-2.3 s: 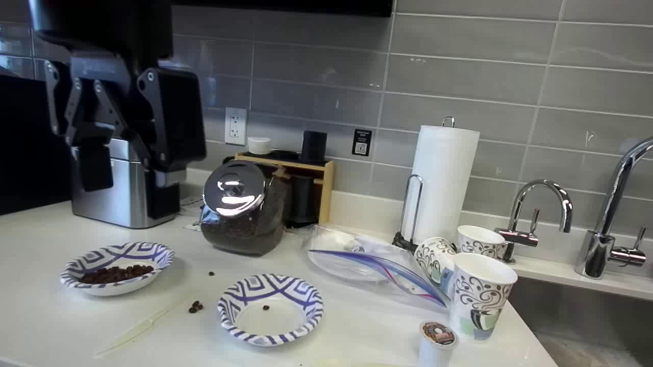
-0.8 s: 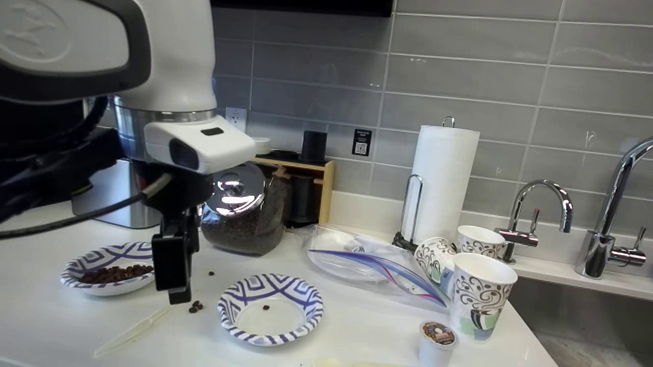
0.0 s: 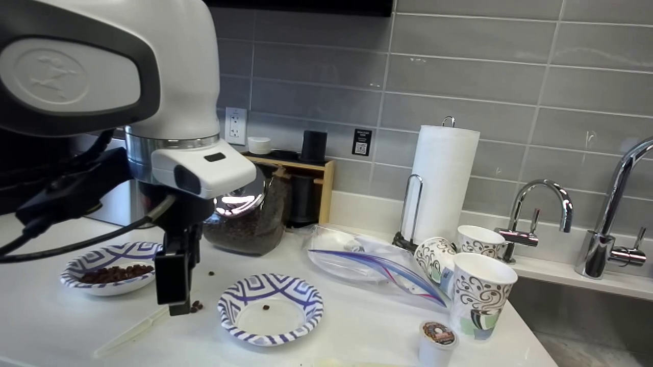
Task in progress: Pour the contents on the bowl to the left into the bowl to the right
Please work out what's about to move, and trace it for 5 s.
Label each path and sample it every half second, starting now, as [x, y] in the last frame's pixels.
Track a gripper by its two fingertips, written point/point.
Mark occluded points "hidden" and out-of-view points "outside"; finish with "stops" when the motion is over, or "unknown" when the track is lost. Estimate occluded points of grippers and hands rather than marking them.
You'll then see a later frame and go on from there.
gripper: [182, 312]/[191, 265] [186, 315]/[193, 271] [187, 322]/[194, 278] [190, 322]/[196, 282] [196, 320]/[201, 284] [196, 321]/[200, 290] [195, 318]/[198, 296] [197, 315]/[199, 302] [197, 314]/[199, 306] stops

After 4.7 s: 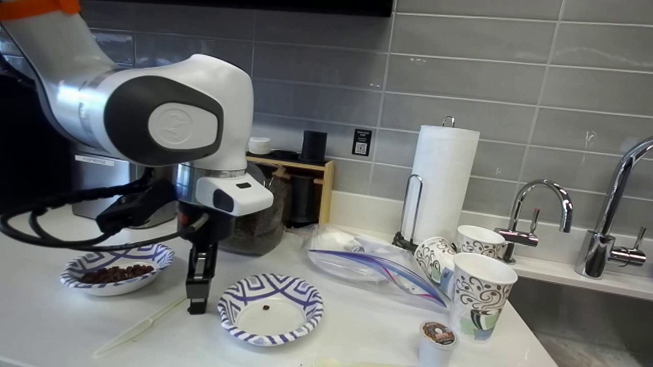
coffee bean: [191, 310] [183, 302] [164, 300] [149, 305] [142, 314] [137, 319] [133, 325] stops
gripper: [198, 313]/[199, 308] [191, 305]/[191, 301] [173, 301]/[172, 297] [157, 306]/[155, 302] [151, 314]/[148, 310] [147, 319]/[143, 315] [141, 323]/[137, 320] stops

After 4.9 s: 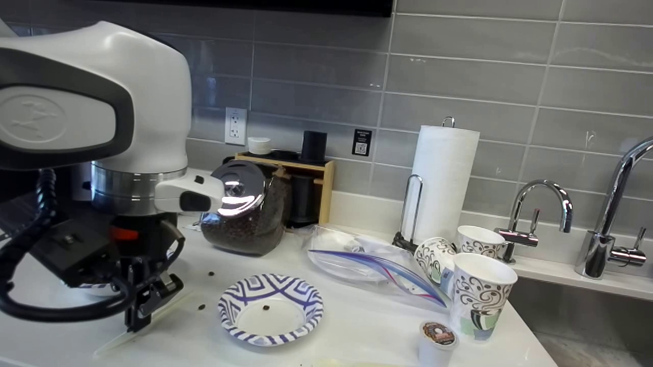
gripper: [140, 327]/[135, 323] [139, 327]/[135, 324] [139, 329]/[134, 325] [141, 332]/[131, 324] [146, 337]/[126, 321] [163, 337]/[124, 307] [172, 335]/[131, 305] [190, 321]/[146, 298] [199, 315]/[155, 295] [199, 319]/[157, 298] [195, 318]/[157, 300]

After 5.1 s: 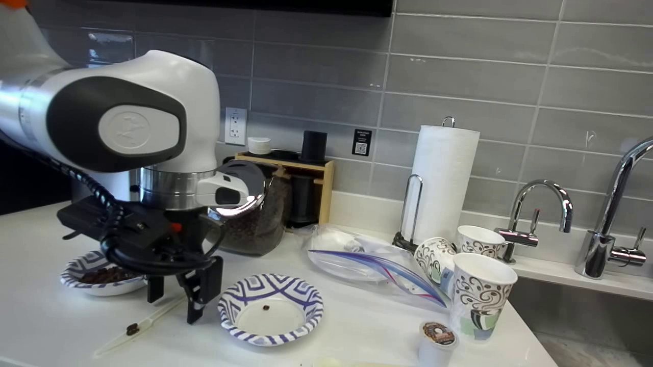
gripper: [194, 319]/[156, 301] [189, 320]/[158, 305] [188, 318]/[162, 305] [188, 316]/[167, 306] [186, 315]/[169, 308] [183, 314]/[171, 308] [182, 313]/[173, 309] stops

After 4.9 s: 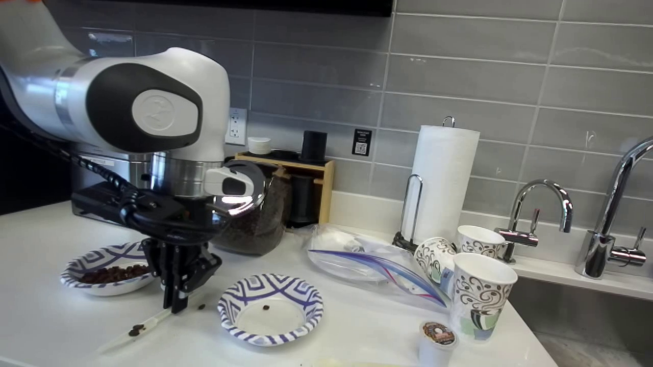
white plastic knife: [150, 323] [155, 317] [162, 312] [172, 300] [180, 285] [194, 281] [219, 285] [235, 284] [249, 283] [269, 276] [293, 266]
coffee bean: [139, 327] [143, 322] [152, 315] [162, 304] [168, 289] [183, 284] [207, 288] [221, 287] [234, 285] [255, 279] [280, 270]
coffee bean: [134, 332] [138, 327] [148, 320] [157, 308] [164, 293] [179, 288] [203, 294] [217, 291] [230, 289] [250, 283] [274, 275]
gripper: [179, 310]/[173, 308] [183, 305]/[177, 303] [191, 300]/[185, 298] [199, 291]/[193, 289] [205, 278]/[199, 275] [221, 273]/[216, 270] [246, 279]/[240, 276] [263, 279]/[257, 275] [275, 279]/[270, 275] [297, 277]/[293, 273] [325, 259]/[321, 255]

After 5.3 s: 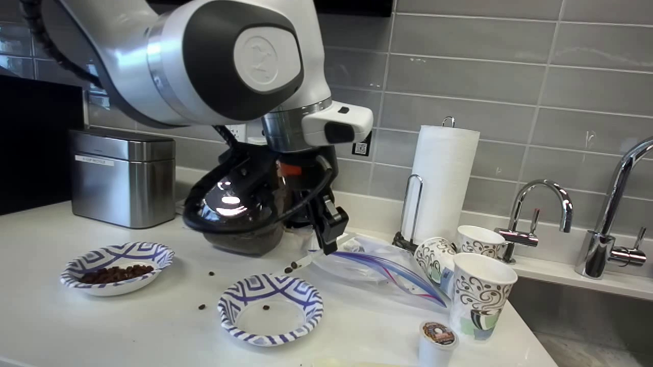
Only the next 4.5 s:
white plastic knife: [306, 260] [322, 251] [309, 243] [260, 261] [226, 264] [191, 266] [198, 260] [207, 253] [212, 250] [188, 267]
coffee bean: [294, 265] [278, 317] stops
coffee bean: [288, 270] [270, 314] stops
gripper: [330, 252]/[327, 248] [347, 238]/[343, 234] [333, 230]/[330, 226] [279, 254]/[276, 249] [217, 258]/[215, 254] [211, 257]/[208, 252] [250, 242]/[245, 238] [255, 227]/[250, 223] [237, 237]/[231, 235] [211, 253]/[205, 251]

